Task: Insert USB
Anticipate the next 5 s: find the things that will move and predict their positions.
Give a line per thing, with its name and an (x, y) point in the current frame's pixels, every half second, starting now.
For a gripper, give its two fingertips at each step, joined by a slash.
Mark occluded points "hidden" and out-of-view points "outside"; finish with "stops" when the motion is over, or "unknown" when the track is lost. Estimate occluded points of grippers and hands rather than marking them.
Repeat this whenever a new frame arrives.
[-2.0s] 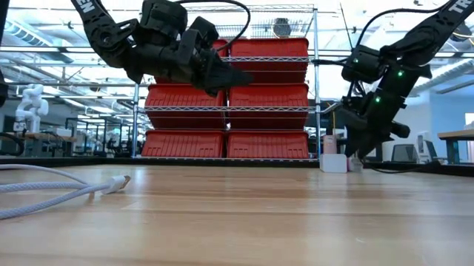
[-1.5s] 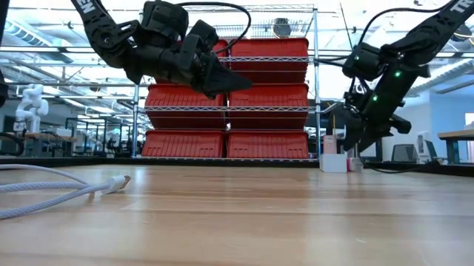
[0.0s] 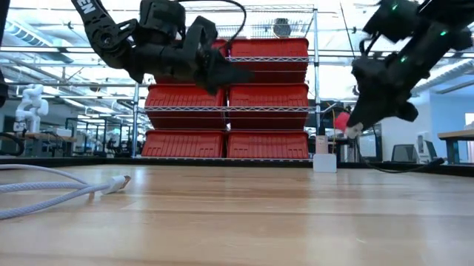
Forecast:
red and white USB charger: (347, 125) (315, 55) (297, 43) (296, 37) (298, 38) (299, 40) (294, 34) (281, 50) (275, 57) (270, 54) (258, 64)
robot's left gripper: (252, 73)/(252, 73) (271, 52)/(270, 50) (290, 42)/(286, 21) (293, 55)/(290, 35) (302, 48)/(296, 27) (301, 45)/(297, 31) (297, 33)/(292, 19) (283, 55)/(278, 44) (275, 61)/(271, 51) (270, 57)/(266, 48) (270, 57)/(265, 48)
robot's right gripper: (349, 126)/(354, 130) (316, 58)/(318, 66) (295, 50)/(297, 57) (293, 40)/(294, 50) (297, 45)/(297, 55) (301, 52)/(302, 63) (323, 34)/(320, 53) outside outside outside (362, 151)/(362, 151)

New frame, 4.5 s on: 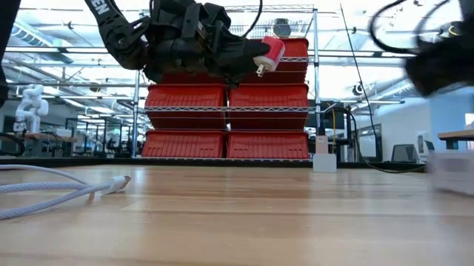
red and white USB charger: (270, 54) (258, 64) (247, 74) (241, 81) (242, 86) (236, 61) (230, 55) (229, 54) (230, 56) (230, 60) (229, 62)
white power strip: (461, 172) (456, 172) (452, 171) (458, 171) (398, 172) (295, 168) (318, 172) (343, 173) (371, 174) (386, 175) (401, 175)
robot's left gripper: (270, 57)/(266, 48) (270, 57)/(265, 48) (251, 75)/(246, 65) (242, 86)/(238, 76) (243, 89)/(241, 80) (240, 65)/(231, 57) (234, 54)/(222, 45) (232, 71)/(220, 60) (236, 63)/(222, 50) (235, 67)/(221, 53) (234, 70)/(220, 56)
robot's right gripper: outside (362, 151)/(362, 151) (427, 128)/(427, 128) outside (449, 187)/(449, 187) (339, 175)/(339, 175) (315, 136)/(315, 136) (299, 108)/(295, 113) (261, 60)/(248, 57) (246, 52)/(232, 49) (234, 58)/(225, 56)

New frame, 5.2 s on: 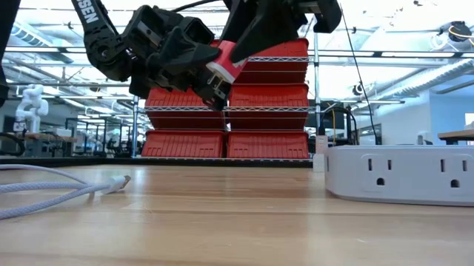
red and white USB charger: (227, 62) (235, 65) (257, 62) (304, 52) hidden hidden hidden hidden hidden hidden (470, 132)
white power strip: (409, 175) (434, 176) (458, 174) hidden hidden hidden hidden hidden hidden hidden (467, 171)
robot's left gripper: (233, 70)/(219, 55) (240, 76)/(225, 59) (250, 75)/(233, 53) (251, 74)/(236, 53) (251, 76)/(237, 55) (251, 76)/(237, 55) (251, 76)/(237, 55) (251, 77)/(237, 55) (251, 77)/(237, 56) (250, 80)/(237, 59) (250, 82)/(236, 61)
robot's right gripper: (232, 57)/(224, 55) (236, 57)/(229, 57) (244, 49)/(238, 50) (289, 39)/(282, 45) (442, 38)/(425, 50) outside outside outside outside outside (468, 140)/(446, 142)

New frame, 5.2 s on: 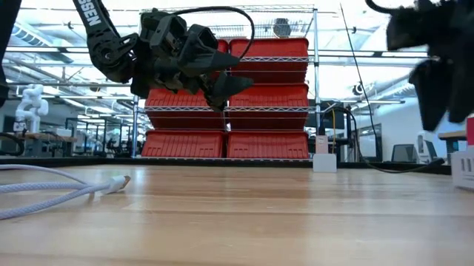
red and white USB charger: (472, 132) hidden hidden hidden (451, 136) (403, 136) (427, 134) (451, 133) (454, 133) (456, 133) (457, 133)
white power strip: (469, 171) hidden hidden hidden (458, 170) (437, 171) (447, 171) (456, 172) stops
white braided USB cable: (52, 190) (52, 190) (52, 190) (52, 190) (52, 190) (52, 190) (52, 190) (52, 190) (55, 187) (69, 175) (123, 131)
robot's left gripper: (250, 82)/(236, 61) (250, 82)/(236, 61) (248, 85)/(246, 82) (190, 83)/(190, 82) (119, 115)/(118, 115) (124, 113)/(124, 113) (137, 60)/(137, 60) (122, 3)/(122, 3) (109, 7)/(109, 7) (108, 3)/(108, 3) outside
robot's right gripper: (452, 123)/(430, 130) outside/(470, 74) outside outside outside (410, 147)/(410, 147) (303, 85)/(303, 85) (154, 115)/(152, 114) (117, 184)/(109, 171) (143, 148)/(143, 147) (241, 44)/(241, 44)

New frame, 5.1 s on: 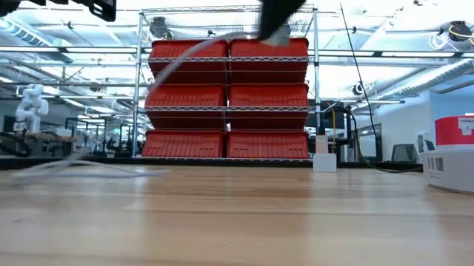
red and white USB charger: (458, 133) (458, 133) (458, 133) (459, 133) (460, 133) (461, 133) (462, 133) (464, 133) (467, 132) (471, 133) hidden
white power strip: (459, 172) (460, 172) (460, 172) (460, 172) (461, 172) (461, 172) (462, 172) (463, 172) (465, 172) (469, 171) hidden
white braided USB cable: (134, 122) (267, 125) (324, 129) (329, 133) (333, 136) (334, 134) (335, 133) (337, 134) (336, 130) (333, 132) (332, 149)
robot's left gripper: outside outside outside outside (170, 10)/(170, 9) (182, 5)/(182, 5) stops
robot's right gripper: (263, 38)/(263, 38) (367, 38)/(367, 38) (429, 66)/(428, 66) (432, 85)/(432, 85) (439, 93)/(439, 93) (445, 93)/(445, 93) (448, 94)/(448, 94) (448, 93)/(448, 93) (448, 84)/(448, 84) (436, 82)/(436, 82) outside

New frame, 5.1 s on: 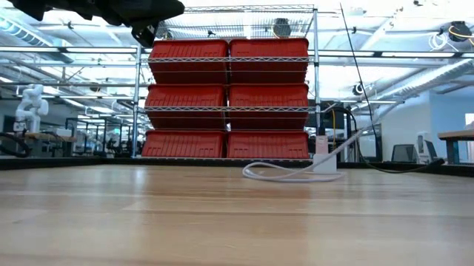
white braided USB cable: (332, 154) (343, 160) (354, 167) (354, 176) (353, 180) (353, 181) (353, 181) (328, 166) (298, 148) (268, 129) (269, 123)
robot's left gripper: (182, 8)/(182, 8) (182, 13)/(182, 13) (182, 14)/(182, 14) (181, 15)/(181, 15) (191, 47)/(191, 47) (194, 79)/(194, 79) (194, 95)/(194, 94) (190, 99)/(190, 99) (166, 47)/(165, 46) (194, 52)/(191, 49) (235, 52)/(224, 39)
robot's right gripper: outside outside outside outside (444, 82)/(443, 82) outside (472, 157)/(446, 153) outside/(467, 193) (306, 103)/(306, 103) (261, 50)/(261, 50) (250, 29)/(250, 29)

